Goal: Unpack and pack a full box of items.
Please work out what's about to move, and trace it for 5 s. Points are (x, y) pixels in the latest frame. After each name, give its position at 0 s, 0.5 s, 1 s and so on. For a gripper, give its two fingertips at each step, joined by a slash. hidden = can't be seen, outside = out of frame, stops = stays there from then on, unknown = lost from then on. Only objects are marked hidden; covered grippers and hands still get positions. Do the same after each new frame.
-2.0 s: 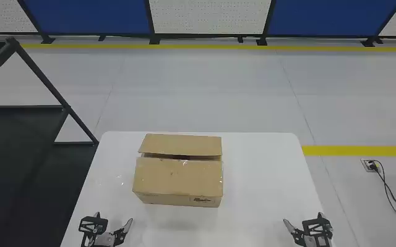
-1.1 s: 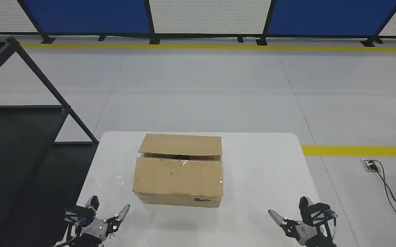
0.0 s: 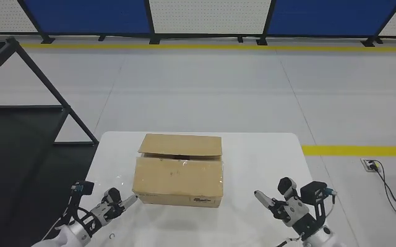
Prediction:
robot's left gripper: (116, 192)/(137, 197) (120, 188)/(137, 188) (127, 188)/(126, 172) (132, 183)/(130, 166) (133, 182)/(128, 165) (127, 182)/(116, 164) (119, 182)/(98, 163) (120, 182)/(95, 162) (116, 182)/(89, 161) (123, 182)/(99, 161) (123, 182)/(99, 161)
robot's right gripper: (254, 194)/(283, 180) (252, 192)/(280, 178) (252, 184)/(277, 175) (244, 184)/(266, 176) (238, 182)/(255, 177) (232, 176)/(243, 174) (228, 170)/(239, 167) (226, 164)/(235, 161) (221, 163)/(225, 160) (229, 195)/(218, 181) (221, 216)/(214, 198)

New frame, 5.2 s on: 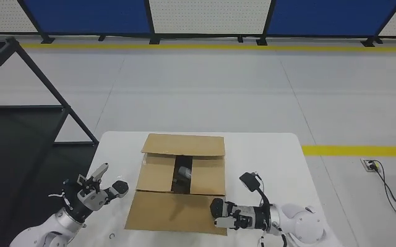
robot's left gripper: (126, 185)/(104, 163) (133, 192)/(116, 169) (138, 201)/(126, 179) (139, 204)/(131, 182) (132, 198)/(112, 176) (122, 188)/(91, 165) (123, 187)/(91, 165) (119, 189)/(85, 167) (119, 192)/(84, 169) (121, 192)/(87, 169) (115, 194)/(78, 174)
robot's right gripper: (216, 224)/(212, 206) (208, 235)/(210, 218) (207, 230)/(212, 216) (207, 232)/(211, 216) (221, 206)/(211, 197) (235, 158)/(222, 164) (229, 143)/(224, 160) (224, 127)/(217, 146) (219, 110)/(214, 131) (218, 104)/(210, 127) (215, 95)/(216, 119)

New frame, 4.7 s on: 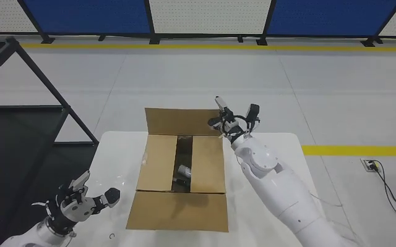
robot's left gripper: (120, 193)/(85, 171) (115, 194)/(78, 174) (115, 194)/(78, 174) (115, 194)/(78, 174) (116, 189)/(90, 169) (119, 187)/(99, 168) (127, 189)/(114, 172) (134, 192)/(125, 176) (124, 189)/(107, 174) (106, 188)/(82, 173) (90, 187)/(56, 175)
robot's right gripper: (218, 96)/(212, 121) (209, 97)/(213, 122) (201, 108)/(210, 132) (201, 104)/(207, 129) (189, 115)/(190, 137) (188, 121)/(194, 142) (175, 145)/(186, 160) (171, 154)/(186, 167) (162, 162)/(182, 174) (161, 151)/(171, 166) (138, 145)/(150, 159)

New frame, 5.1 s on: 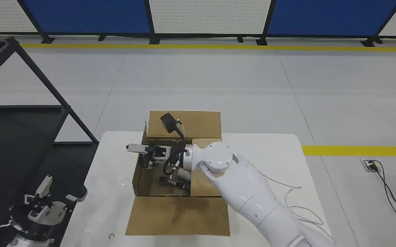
robot's left gripper: (84, 188)/(46, 177) (78, 189)/(31, 179) (79, 183)/(28, 174) (91, 187)/(38, 178) (99, 186)/(57, 172) (99, 186)/(53, 172) (97, 180)/(47, 169) (99, 176)/(43, 166) (126, 179)/(85, 164) (135, 175)/(110, 162) (118, 172)/(80, 163)
robot's right gripper: (128, 146)/(142, 159) (113, 154)/(131, 163) (102, 162)/(121, 170) (95, 167)/(117, 176) (100, 167)/(119, 176) (100, 171)/(121, 180) (102, 169)/(123, 179) (114, 152)/(131, 161) (139, 150)/(150, 158) (158, 156)/(164, 159) (147, 164)/(157, 169)

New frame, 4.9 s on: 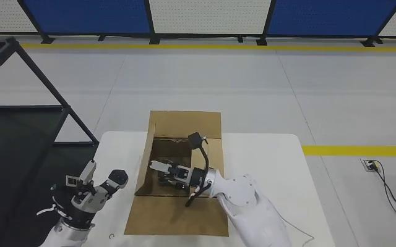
robot's left gripper: (124, 172)/(90, 162) (69, 174)/(14, 171) (3, 192)/outside (15, 195)/outside (15, 195)/outside (15, 195)/outside (41, 190)/outside (85, 184)/(34, 181) (98, 177)/(66, 168) (100, 181)/(78, 170) (110, 190)/(96, 177)
robot's right gripper: (152, 164)/(161, 167) (121, 164)/(139, 168) (91, 170)/(125, 169) (92, 171)/(128, 169) (96, 178)/(133, 176) (90, 178)/(128, 175) (93, 160)/(129, 158) (144, 177)/(172, 173) (150, 183)/(177, 177) stops

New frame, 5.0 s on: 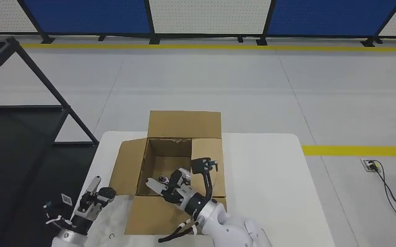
robot's left gripper: (110, 190)/(96, 177) (105, 183)/(82, 173) (127, 183)/(100, 169) (163, 184)/(151, 162) (167, 177)/(165, 154) (189, 176)/(202, 156) (205, 165)/(218, 146) (227, 153)/(242, 132) (238, 156)/(254, 136) (238, 156)/(254, 136) (231, 153)/(243, 134)
robot's right gripper: (147, 182)/(175, 175) (146, 183)/(174, 176) (172, 198)/(195, 189) (190, 223)/(206, 207) (193, 215)/(207, 202) (214, 219)/(222, 208) (218, 214)/(227, 204) (229, 202)/(240, 194) (232, 201)/(245, 196) (230, 191)/(246, 190) (237, 178)/(254, 185)

